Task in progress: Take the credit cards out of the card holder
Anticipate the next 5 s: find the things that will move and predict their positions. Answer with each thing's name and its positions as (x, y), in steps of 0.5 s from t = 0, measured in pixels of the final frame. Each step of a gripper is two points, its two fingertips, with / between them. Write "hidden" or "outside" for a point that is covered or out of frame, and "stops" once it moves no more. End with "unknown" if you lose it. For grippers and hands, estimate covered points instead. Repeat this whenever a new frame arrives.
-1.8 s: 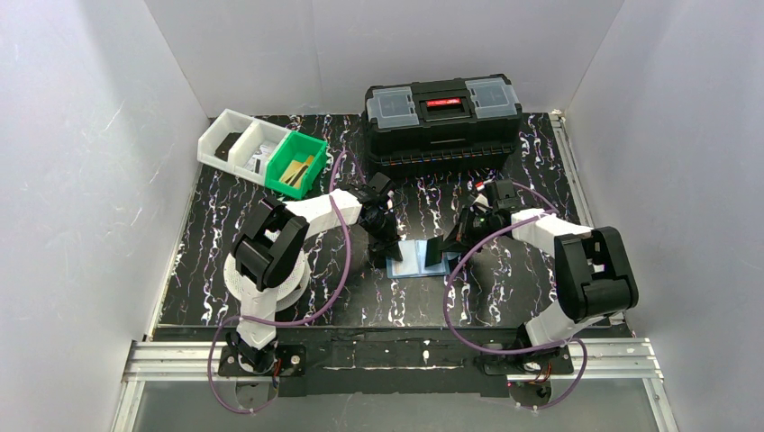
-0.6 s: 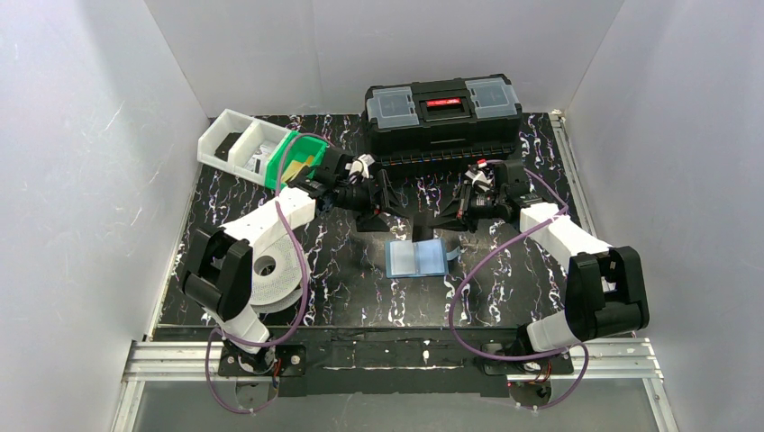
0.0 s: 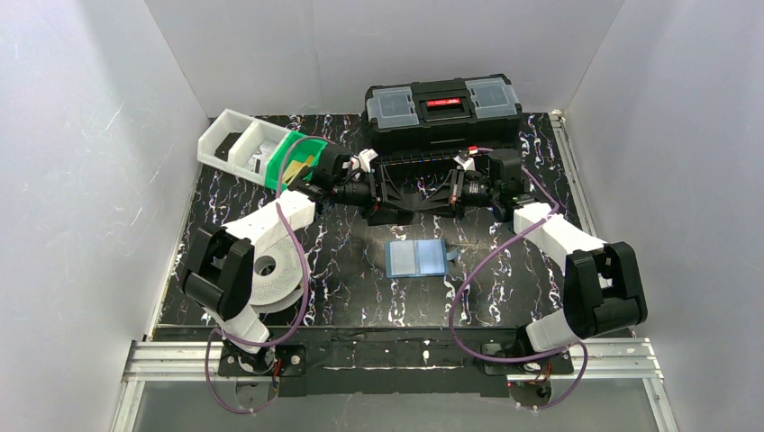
black card: (409, 209) (407, 211) (374, 200) hidden hidden hidden hidden hidden hidden (227, 146) (227, 146)
robot's left gripper: (403, 219)/(413, 209) (409, 211)/(409, 211) (386, 212)/(387, 212) (291, 157)/(292, 156) (242, 135)/(243, 135) (223, 127)/(224, 127) (211, 133)/(224, 130) (210, 132)/(236, 125) (223, 126)/(255, 115) (299, 153)/(333, 145) (333, 219)/(367, 214)
robot's right gripper: (415, 207)/(415, 207) (408, 204)/(414, 217) (411, 203)/(428, 221) (417, 212)/(437, 227) (420, 218)/(441, 232) (419, 220)/(441, 234) (417, 222)/(438, 237) (417, 224)/(438, 238) (418, 224)/(440, 237) (424, 222)/(447, 235) (418, 229)/(444, 241)

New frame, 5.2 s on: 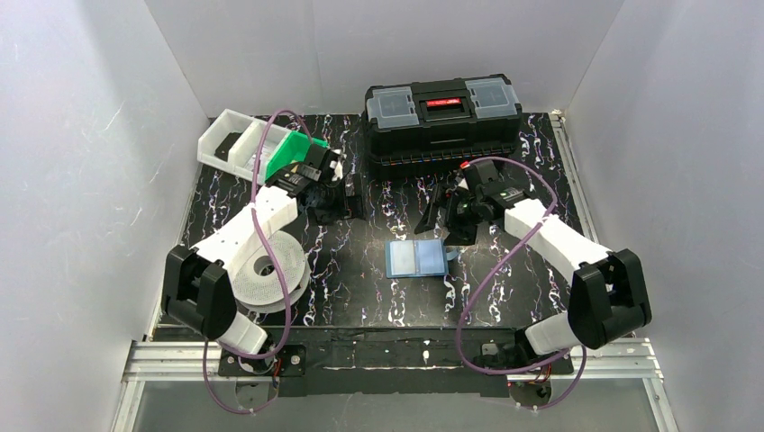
robot's left gripper: (333, 222)/(366, 217) (328, 243)/(362, 236) (326, 248)/(357, 237) (330, 249)/(359, 237) (332, 249)/(361, 237) (333, 250)/(361, 237) (345, 255)/(366, 245) (379, 255)/(392, 250) (393, 262)/(402, 259) stops
robot's right gripper: (417, 231)/(443, 242) (405, 239)/(432, 247) (397, 245)/(418, 249) (396, 252)/(416, 253) (396, 258)/(417, 257) (400, 260)/(411, 259) (408, 264)/(410, 264) (409, 264)/(409, 264) (409, 264)/(409, 264) (409, 264)/(409, 264) (409, 244)/(424, 247)

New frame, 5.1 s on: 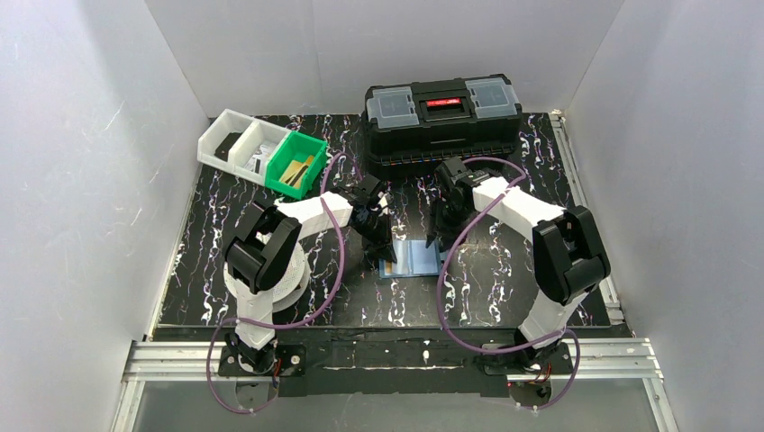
robot's left gripper: (395, 261)/(397, 261) (397, 261)/(398, 261) (412, 256)/(417, 255) (416, 253)/(427, 249) (419, 256)/(427, 253) (404, 239)/(413, 237) (385, 242)/(388, 240) (382, 251)/(384, 251) stops
robot's right gripper: (427, 245)/(443, 248) (429, 256)/(444, 259) (427, 257)/(441, 260) (429, 253)/(444, 256) (438, 245)/(452, 248) (433, 239)/(447, 243) (403, 243)/(413, 247) (396, 246)/(404, 250) (398, 253)/(407, 257) (399, 254)/(407, 260) (405, 255)/(406, 257)

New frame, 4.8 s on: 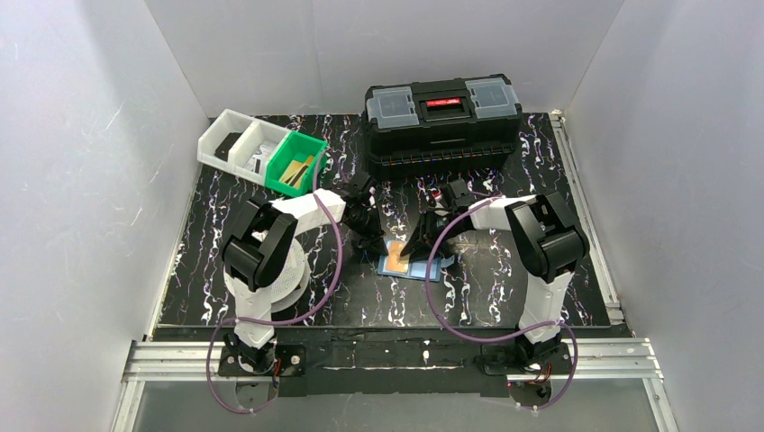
orange card: (399, 257) (400, 255) (403, 255) (405, 255) (404, 255) (415, 252) (422, 248) (420, 239) (414, 226) (407, 214) hidden
robot's left gripper: (386, 254)/(388, 253) (386, 254)/(387, 253) (386, 254)/(387, 254) (386, 254)/(387, 253) (386, 254)/(387, 253) (386, 254)/(387, 254) (387, 257)/(389, 256) (388, 241)/(399, 236) (394, 224)/(403, 216) (405, 217)/(408, 212) (396, 213)/(396, 212)
robot's right gripper: (401, 254)/(407, 259) (406, 256)/(406, 256) (412, 255)/(412, 255) (408, 253)/(414, 258) (411, 256)/(411, 256) (425, 250)/(425, 250) (430, 249)/(430, 249) (425, 235)/(425, 235) (414, 214)/(414, 214) (412, 209)/(412, 209) (407, 203)/(422, 222)

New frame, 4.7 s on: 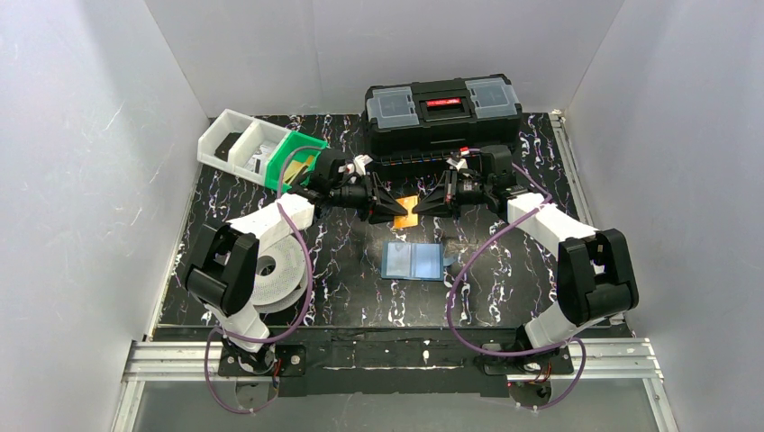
orange card: (406, 211) hidden hidden hidden hidden hidden (294, 173) hidden hidden hidden hidden
robot's left gripper: (405, 217)/(407, 213) (394, 212)/(394, 211) (317, 167)/(318, 167) (288, 154)/(290, 154) (280, 160)/(290, 163) (276, 159)/(301, 166) (283, 167)/(312, 166) (319, 221)/(337, 215) (329, 228)/(343, 222) (333, 234)/(344, 229) (353, 243)/(360, 241)
robot's right gripper: (412, 209)/(412, 209) (408, 203)/(423, 222) (419, 211)/(441, 226) (426, 218)/(450, 232) (428, 220)/(452, 234) (430, 223)/(456, 236) (420, 236)/(448, 246) (393, 248)/(421, 251) (391, 258)/(416, 258) (392, 260)/(415, 259) (403, 264)/(407, 264)

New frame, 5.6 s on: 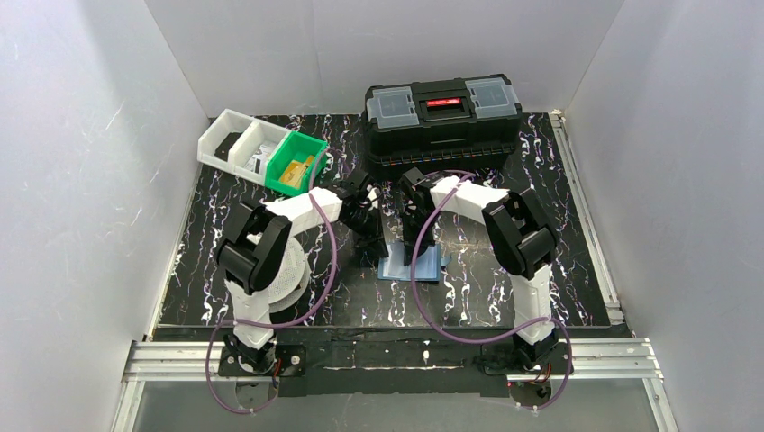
robot's left gripper: (387, 255)/(389, 254) (393, 260)/(394, 260) (396, 259)/(397, 259) (416, 254)/(418, 254) (417, 256)/(418, 256) (385, 251)/(387, 251) (385, 256)/(386, 256) stops
robot's right gripper: (406, 264)/(406, 264) (402, 262)/(407, 263) (407, 242)/(421, 244) (423, 240)/(438, 243) (423, 240)/(439, 244) (403, 245)/(414, 251) (402, 255)/(413, 261) (398, 257)/(408, 263) (404, 260)/(406, 262) (408, 259)/(408, 259) (415, 260)/(415, 260)

